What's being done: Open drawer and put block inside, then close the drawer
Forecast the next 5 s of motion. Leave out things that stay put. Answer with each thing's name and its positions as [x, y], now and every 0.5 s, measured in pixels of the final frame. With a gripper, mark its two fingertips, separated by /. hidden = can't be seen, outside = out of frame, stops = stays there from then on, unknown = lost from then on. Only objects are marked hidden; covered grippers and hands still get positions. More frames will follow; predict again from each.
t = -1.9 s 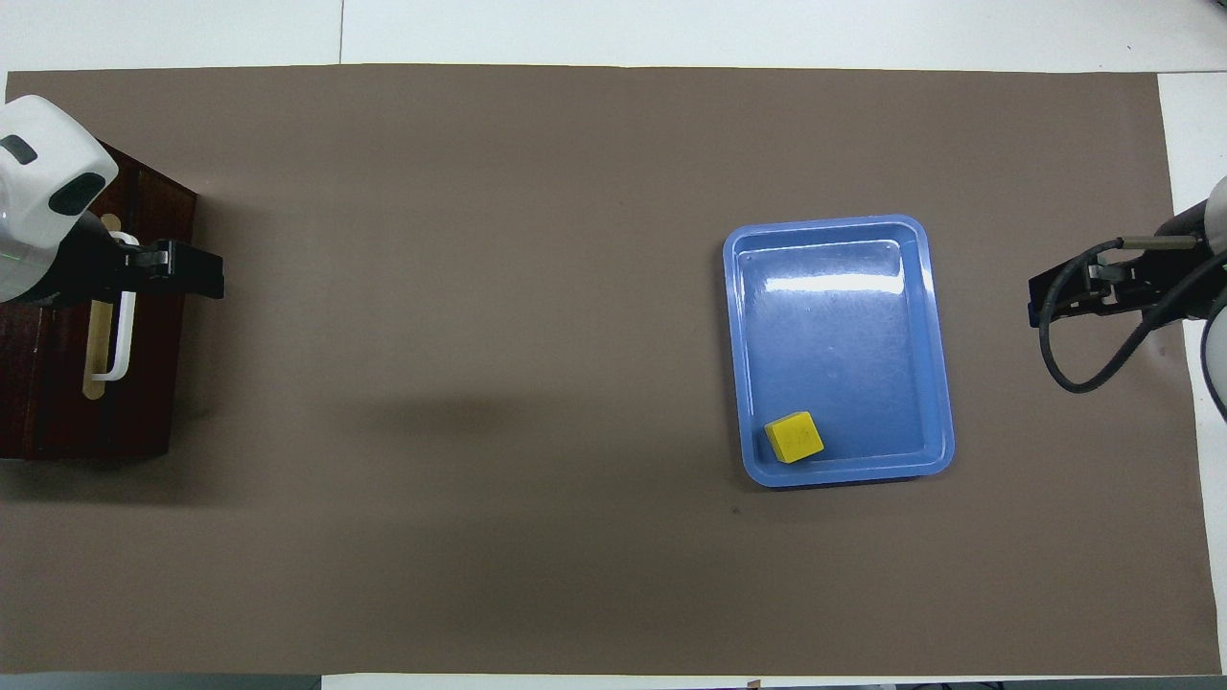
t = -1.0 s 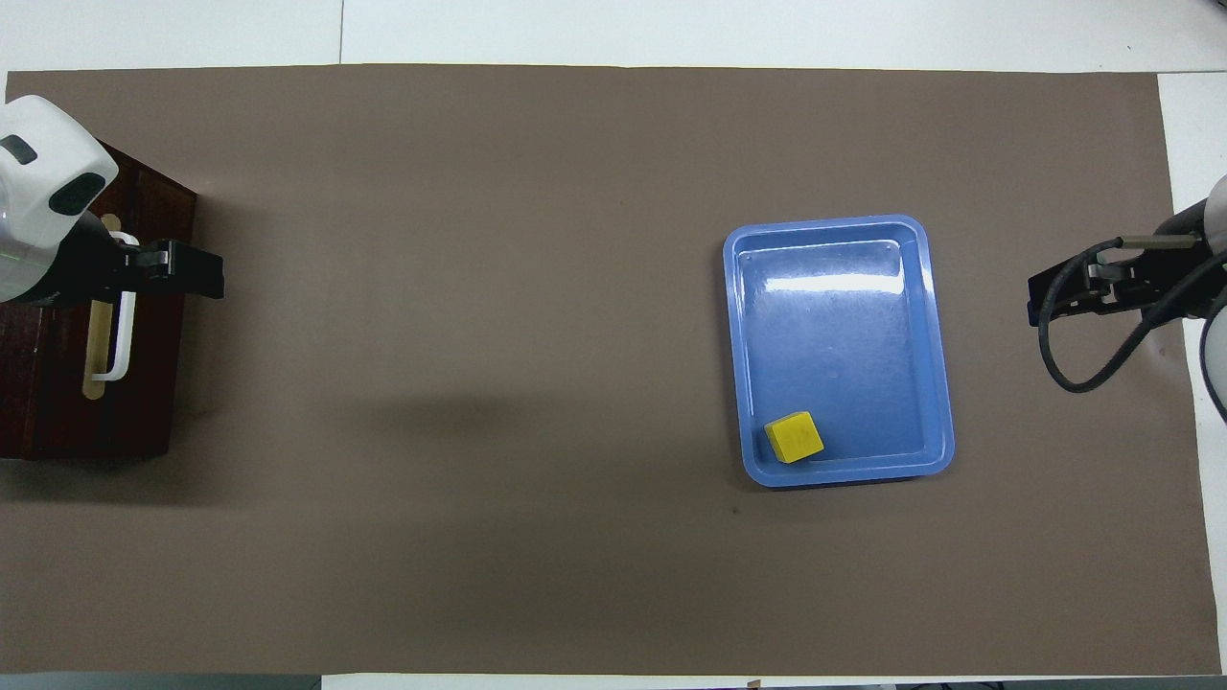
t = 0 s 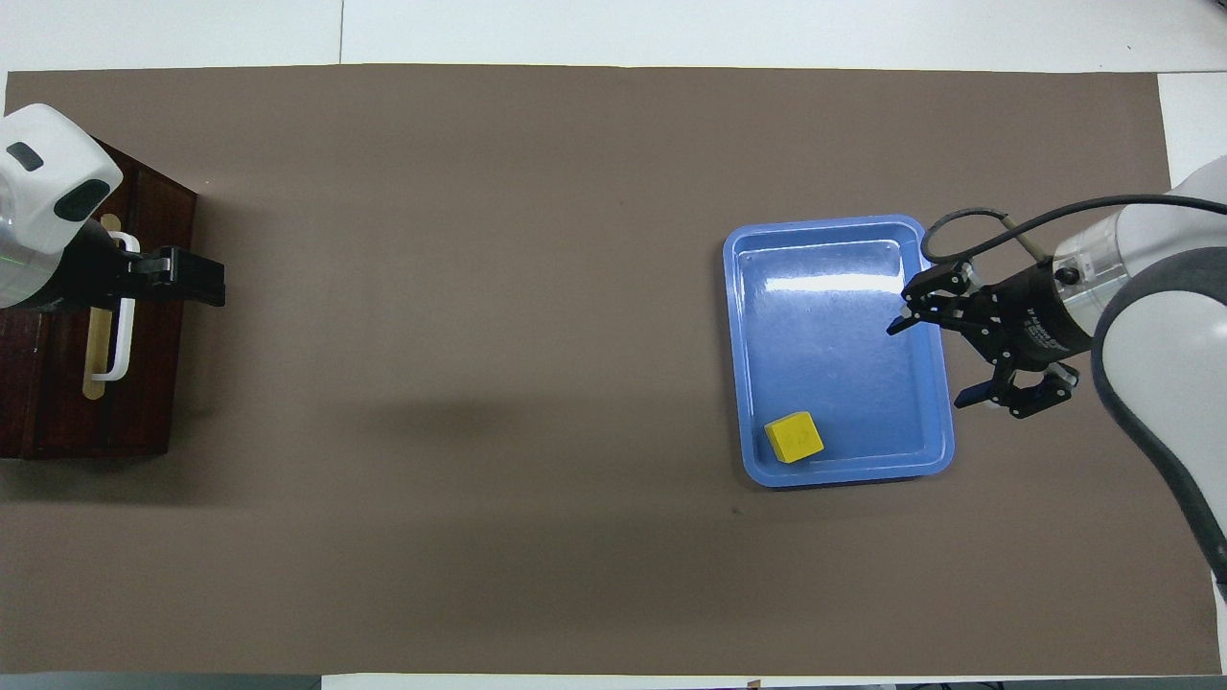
wooden drawer with white handle: [34, 297] [34, 297] [34, 297] [34, 297] [34, 297] [43, 297] [87, 297] [125, 297] [137, 297] stops
robot's left gripper: [215, 293]/[116, 298] [206, 294]/[108, 298] [197, 276]/[101, 268] [188, 278]/[96, 272] [203, 291]/[115, 284] [215, 292]/[128, 283] [271, 291]/[188, 275] [314, 295]/[234, 276] [321, 296]/[240, 278] [309, 272]/[218, 261] [304, 274]/[209, 266]
robot's right gripper: [953, 396]/[891, 330] [868, 443]/[830, 372] [847, 466]/[816, 396] [848, 476]/[819, 409] [843, 479]/[814, 413] [836, 475]/[806, 410] [823, 478]/[789, 415] [817, 477]/[782, 415] [821, 474]/[787, 412] [820, 474]/[787, 412] [809, 458]/[790, 420]

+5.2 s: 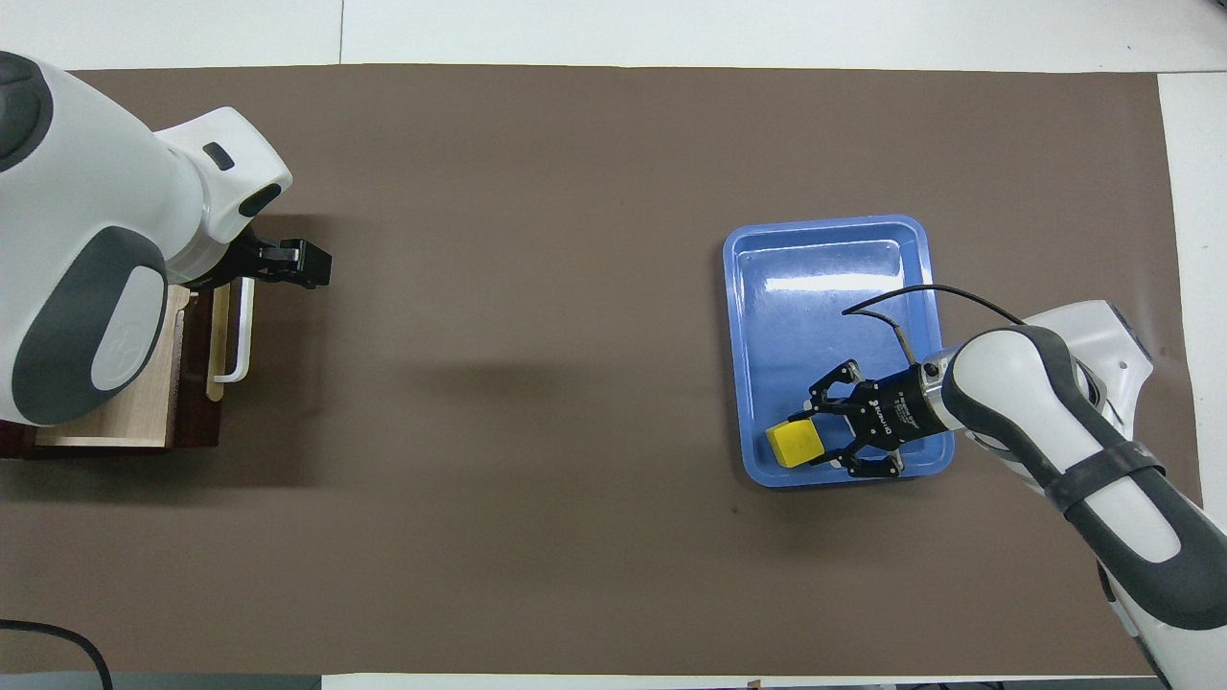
yellow block: [796, 443] [795, 417] [790, 348] [685, 329] [596, 337] [540, 341] stops
robot's left gripper: [307, 276]/[212, 268] [312, 279]/[217, 278] [336, 279]/[248, 317] [385, 269]/[337, 350] [400, 264]/[399, 356] [489, 307]/[492, 398] [499, 320]/[506, 409] [499, 314]/[507, 404] [507, 292]/[515, 381] [517, 313]/[520, 365] [517, 311]/[520, 363]
robot's right gripper: [809, 458]/[790, 420] [810, 433]/[793, 394] [805, 370]/[791, 324] [698, 358]/[687, 308] [604, 364]/[600, 312] [549, 368]/[547, 315] [546, 368]/[543, 315] stops

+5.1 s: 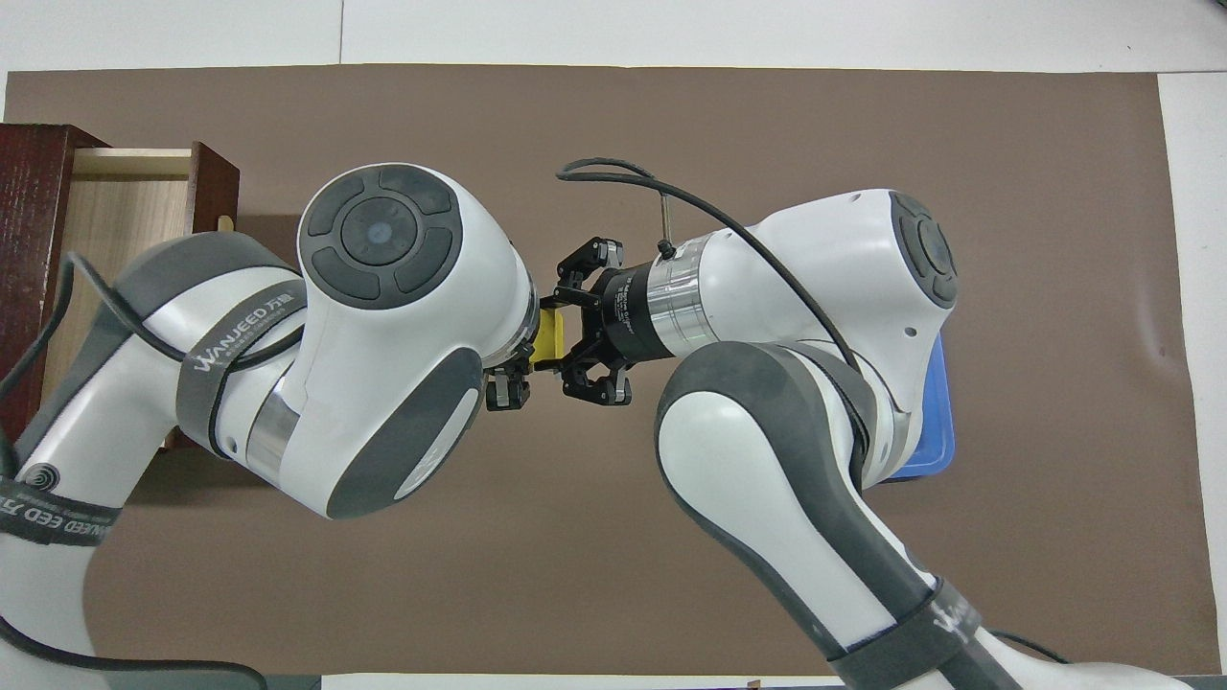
yellow block: [537, 335] [537, 335] [539, 334] [541, 335] [517, 328] [407, 299] [234, 270] [138, 264] [134, 268] [149, 280] [155, 298]
robot's left gripper: [517, 311]/[520, 363] [517, 311]/[520, 363] [520, 309]/[523, 361] [521, 311]/[524, 363] [509, 310]/[512, 361] [401, 271]/[399, 321] [222, 243]/[212, 293] [114, 233]/[102, 282] [131, 249]/[126, 296] [145, 260]/[141, 306] [149, 280]/[146, 325]
robot's right gripper: [541, 363]/[538, 309] [540, 362]/[538, 309] [544, 360]/[542, 306] [571, 355]/[572, 264] [750, 298]/[746, 209] [925, 333]/[864, 267] [1040, 343]/[950, 314] [1117, 347]/[1014, 344] [1202, 328]/[1091, 344] [1167, 311]/[1063, 325] [1176, 315]/[1069, 322]

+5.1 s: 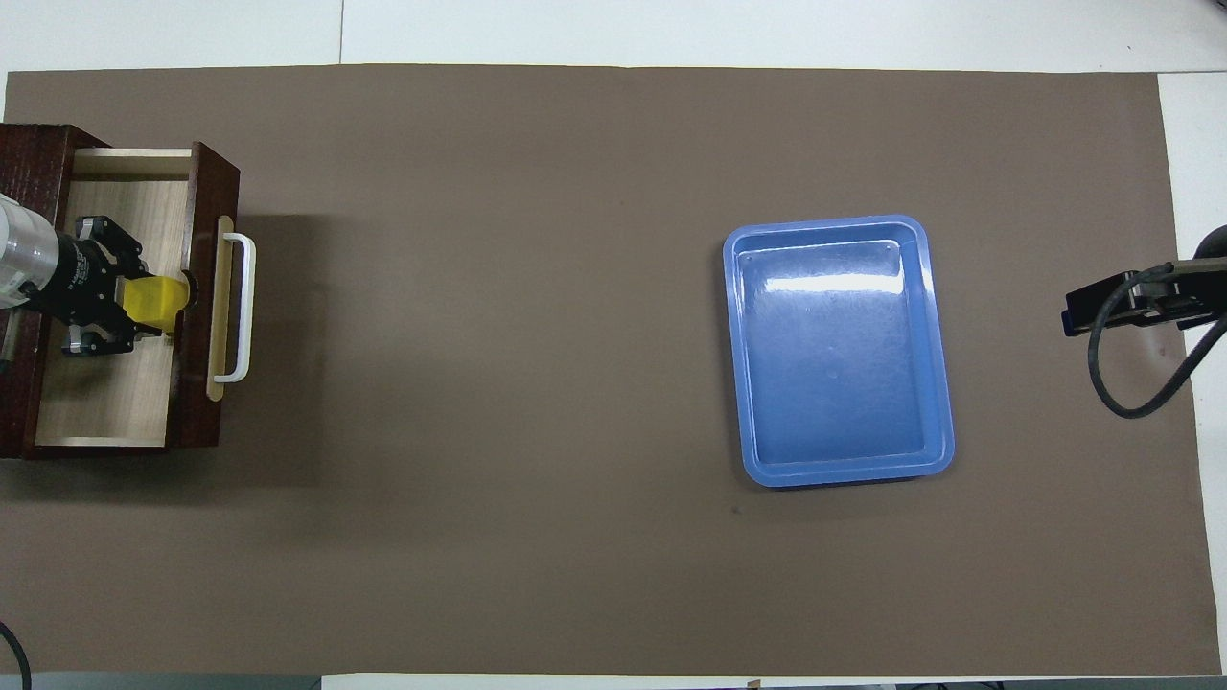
wooden drawer with white handle: [138, 297] [138, 297] [138, 297] [138, 297] [138, 297] [133, 299] [107, 300] [60, 298] [37, 297] stops
robot's left gripper: [153, 283]/[150, 328] [157, 287]/[153, 331] [155, 273]/[147, 343] [164, 245]/[146, 329] [249, 264]/[228, 345] [221, 259]/[202, 337] [194, 257]/[176, 335] [115, 258]/[96, 337] [87, 264]/[68, 343] [100, 243]/[76, 323] [183, 219]/[129, 296]

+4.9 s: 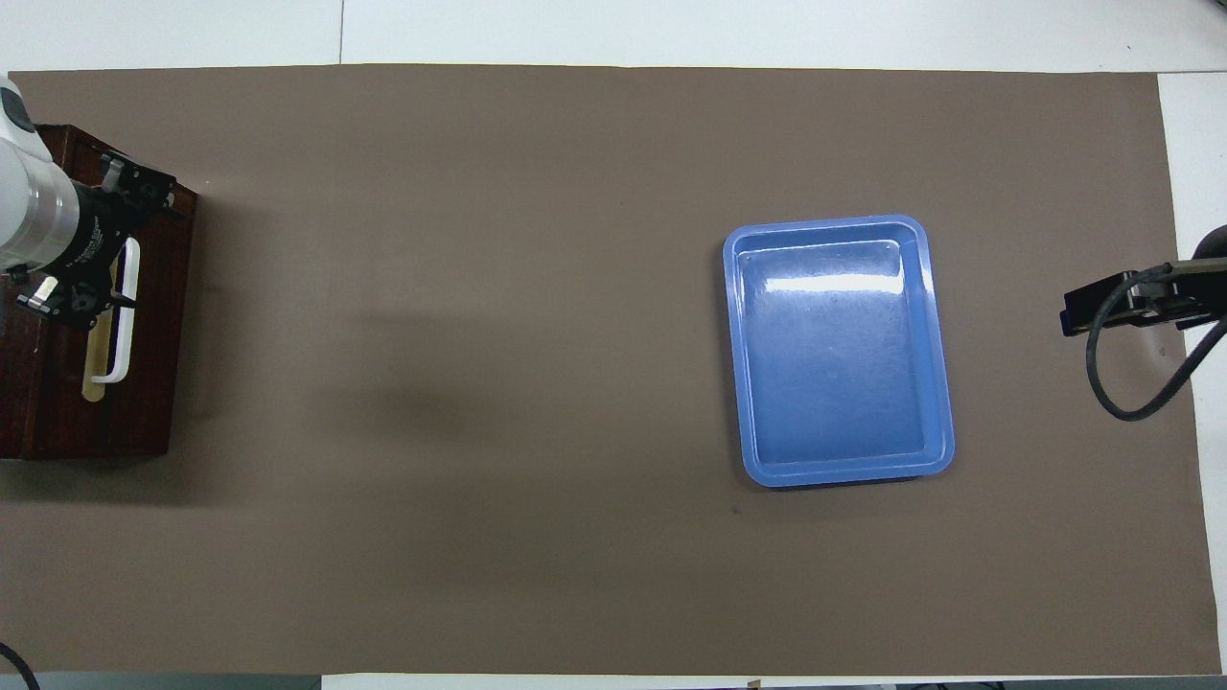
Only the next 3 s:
robot's left gripper: [166, 214]/[122, 295] [209, 257]/[119, 303] [160, 295]/[56, 311] [171, 301]/[67, 316] [182, 300]/[77, 314] [193, 305]/[88, 317] [206, 313]/[104, 326]

